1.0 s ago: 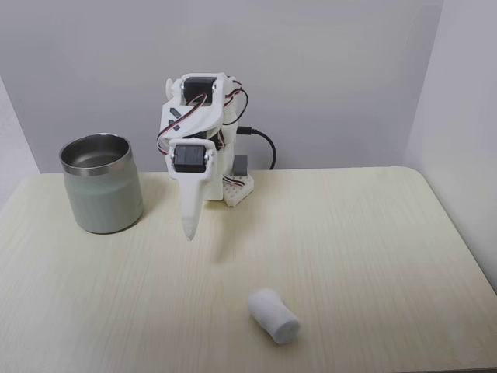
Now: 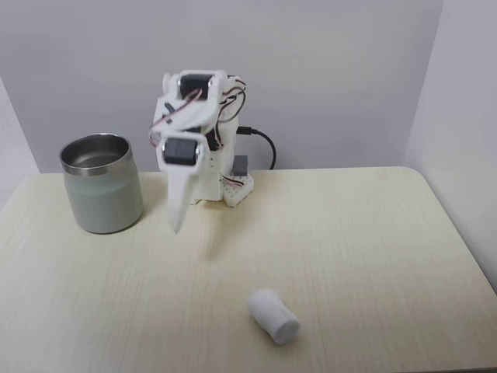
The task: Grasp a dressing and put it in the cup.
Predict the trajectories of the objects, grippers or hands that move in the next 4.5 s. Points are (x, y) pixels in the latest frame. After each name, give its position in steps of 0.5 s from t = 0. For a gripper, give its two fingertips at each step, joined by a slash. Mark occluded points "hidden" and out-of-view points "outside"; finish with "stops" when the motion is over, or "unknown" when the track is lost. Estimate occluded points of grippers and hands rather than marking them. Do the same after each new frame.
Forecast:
white rolled gauze dressing: (274, 315) (274, 315) (274, 315) (274, 315) (267, 282) (258, 241) (158, 165) (80, 116) (83, 129) hidden
white robot gripper: (177, 229)/(175, 233) (151, 211)/(168, 216) (223, 265)/(272, 263) (249, 313)/(294, 309) (250, 289)/(287, 288) (245, 246)/(273, 250) (155, 173)/(156, 179) (87, 124)/(69, 131) (90, 133)/(72, 140) (95, 142)/(68, 148)

